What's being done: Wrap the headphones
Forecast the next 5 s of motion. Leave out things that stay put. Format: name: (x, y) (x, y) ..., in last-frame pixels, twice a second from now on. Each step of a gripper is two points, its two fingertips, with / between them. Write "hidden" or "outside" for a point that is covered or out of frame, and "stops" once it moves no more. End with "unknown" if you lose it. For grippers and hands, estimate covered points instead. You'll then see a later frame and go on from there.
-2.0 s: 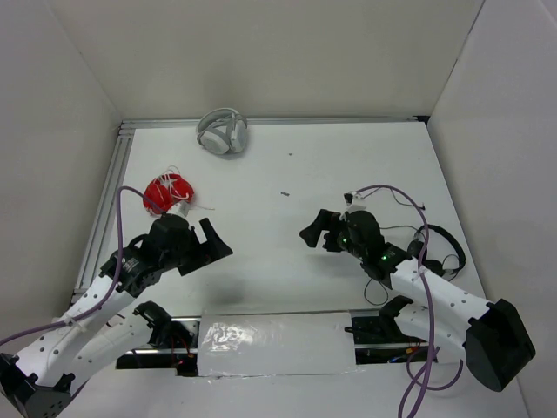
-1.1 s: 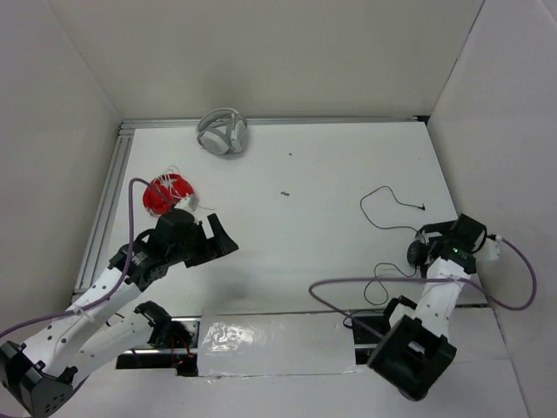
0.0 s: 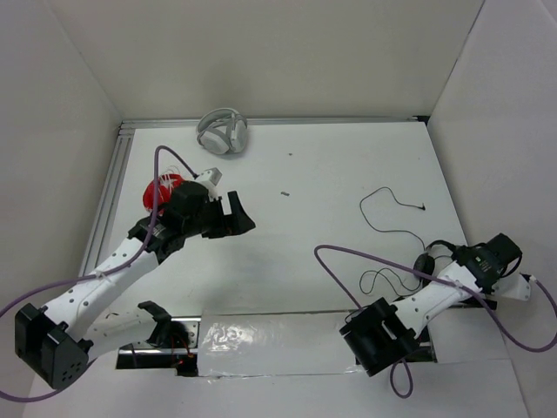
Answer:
black wired headphones: (441, 265) (441, 265) (437, 254) (380, 225) (313, 214) (282, 223) (277, 217) (272, 216) (270, 186) (252, 126) (248, 118)
robot's left gripper: (229, 227)/(254, 224) (227, 222)/(250, 218) (223, 220)/(246, 216) (225, 221)/(248, 218) (244, 215)/(264, 223) (249, 228)/(267, 232) (245, 228)/(255, 228) (242, 227)/(242, 227) (240, 203)/(240, 203) (222, 134)/(222, 134) (214, 118)/(214, 118)
robot's right gripper: (460, 261)/(455, 291) (444, 271)/(437, 300) (434, 281)/(433, 289) (410, 227)/(415, 233) (327, 212)/(334, 209) (301, 208)/(307, 203) (296, 205)/(302, 201) (289, 210)/(296, 205) (292, 214)/(321, 196) (317, 235)/(347, 229) (320, 223)/(349, 217)

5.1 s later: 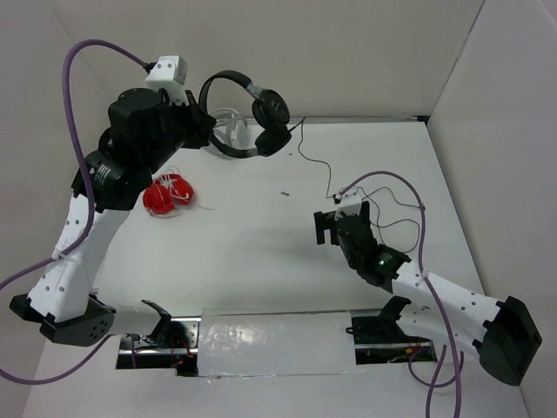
black wired headphones: (247, 116) (232, 118) (243, 135) (267, 189) (275, 203) (286, 228) (296, 245) (294, 248) (286, 252) (296, 261) (290, 244)
robot's left gripper: (214, 118)/(214, 118) (197, 114)/(197, 114) (214, 126)/(214, 126) (243, 196)/(243, 196) (248, 208)/(248, 208) (263, 225)/(263, 225) (271, 241)/(271, 241) (265, 245)/(265, 245) (264, 239)/(264, 239) (272, 254)/(272, 254) (261, 248)/(261, 248)
robot's right gripper: (320, 221)/(349, 215) (323, 195)/(348, 189) (310, 206)/(310, 206) (344, 215)/(344, 215) (352, 202)/(352, 202) (332, 166)/(332, 166) (303, 143)/(303, 143) (305, 146)/(305, 146) (309, 159)/(309, 159) (296, 150)/(296, 150) (302, 147)/(302, 147)

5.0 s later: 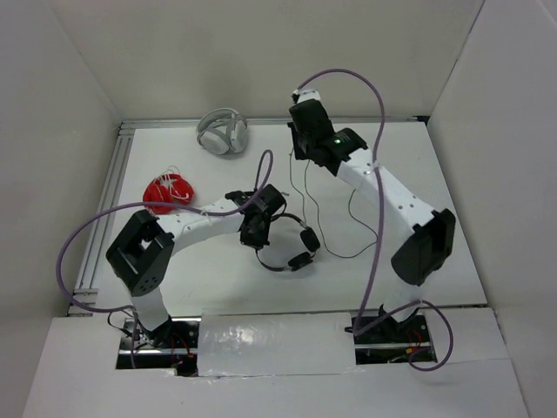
black wired headphones: (289, 243) (279, 210) (252, 166) (241, 145) (235, 134) (232, 146) (253, 191) (275, 216) (287, 228) (281, 217) (266, 192)
robot's left gripper: (258, 247)/(258, 247) (249, 221)/(249, 221) (229, 184)/(229, 184) (223, 170)/(223, 170) (221, 162)/(221, 162) (221, 157)/(221, 157) (244, 180)/(244, 180) (261, 215)/(261, 215) (266, 234)/(266, 234) (249, 225)/(249, 225) (232, 194)/(232, 194)
robot's right gripper: (303, 146)/(303, 146) (294, 159)/(294, 159) (267, 224)/(267, 224) (250, 255)/(250, 255) (250, 260)/(250, 260) (270, 242)/(270, 242) (298, 198)/(298, 198) (317, 163)/(317, 163) (316, 167)/(316, 167) (307, 173)/(307, 173) (286, 200)/(286, 200)

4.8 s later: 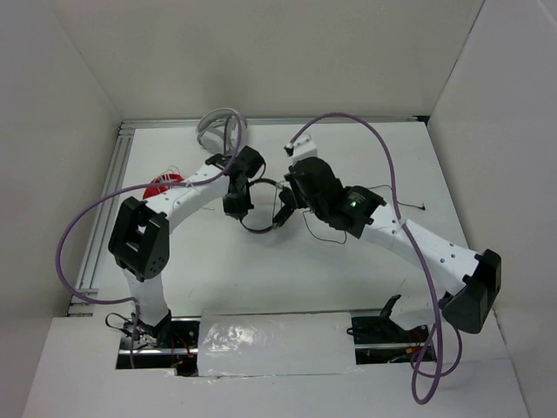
black wired headphones: (270, 205) (257, 168) (237, 136) (232, 127) (240, 174) (256, 212) (286, 230) (286, 209) (272, 182) (260, 174) (265, 184)
robot's left gripper: (239, 217)/(239, 217) (228, 182)/(228, 182) (217, 158)/(217, 158) (216, 143)/(216, 143) (223, 179)/(223, 179) (250, 209)/(250, 209) (260, 233)/(260, 233) (255, 220)/(255, 220) (244, 187)/(244, 187) (234, 191)/(234, 191) (236, 202)/(236, 202)
robot's right gripper: (299, 185)/(299, 185) (270, 225)/(270, 225) (260, 245)/(260, 245) (278, 230)/(278, 230) (304, 206)/(304, 206) (314, 171)/(314, 171) (324, 149)/(324, 149) (318, 163)/(318, 163) (285, 205)/(285, 205) (268, 216)/(268, 216) (288, 158)/(288, 158)

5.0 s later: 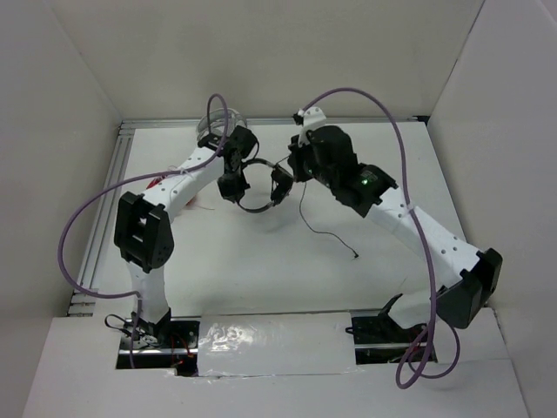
black wired headphones: (265, 185) (271, 180) (262, 165) (256, 159) (251, 166) (248, 175) (251, 188) (276, 221) (283, 226) (284, 214) (271, 187)
robot's left gripper: (235, 200)/(235, 200) (245, 194)/(245, 194) (241, 183)/(241, 183) (234, 172)/(234, 172) (228, 170)/(228, 170) (232, 181)/(232, 181) (238, 196)/(238, 196) (256, 226)/(256, 226) (256, 233)/(256, 233) (252, 224)/(252, 224) (245, 195)/(245, 195)
robot's right gripper: (287, 161)/(287, 161) (269, 175)/(269, 175) (269, 244)/(269, 244) (279, 236)/(279, 236) (287, 229)/(287, 229) (303, 217)/(303, 217) (315, 185)/(315, 185) (325, 157)/(325, 157) (332, 157)/(332, 157) (312, 162)/(312, 162) (300, 178)/(300, 178)

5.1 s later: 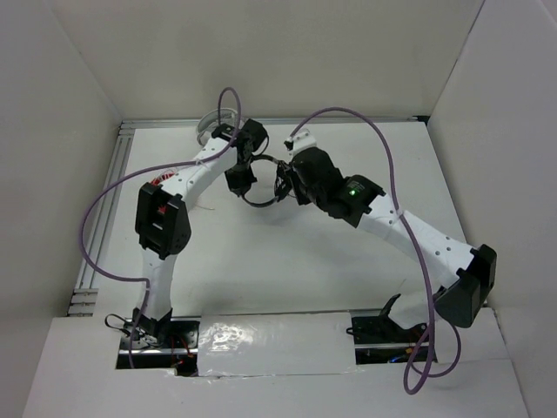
black wired headphones: (267, 180) (250, 176) (247, 162) (246, 152) (240, 145) (237, 146) (251, 166) (280, 199) (281, 212) (279, 208) (278, 199)
robot's left gripper: (239, 195)/(239, 195) (223, 195)/(223, 195) (226, 182)/(226, 182) (225, 170)/(225, 170) (220, 163)/(220, 163) (220, 161)/(220, 161) (233, 174)/(233, 174) (260, 213)/(260, 213) (249, 222)/(249, 222) (248, 223)/(248, 223) (241, 209)/(241, 209)
robot's right gripper: (298, 186)/(298, 186) (281, 203)/(281, 203) (264, 232)/(264, 232) (270, 230)/(271, 230) (284, 230)/(285, 230) (301, 214)/(301, 214) (294, 188)/(294, 188) (301, 166)/(301, 166) (314, 169)/(314, 169) (298, 184)/(298, 184) (290, 195)/(290, 195)

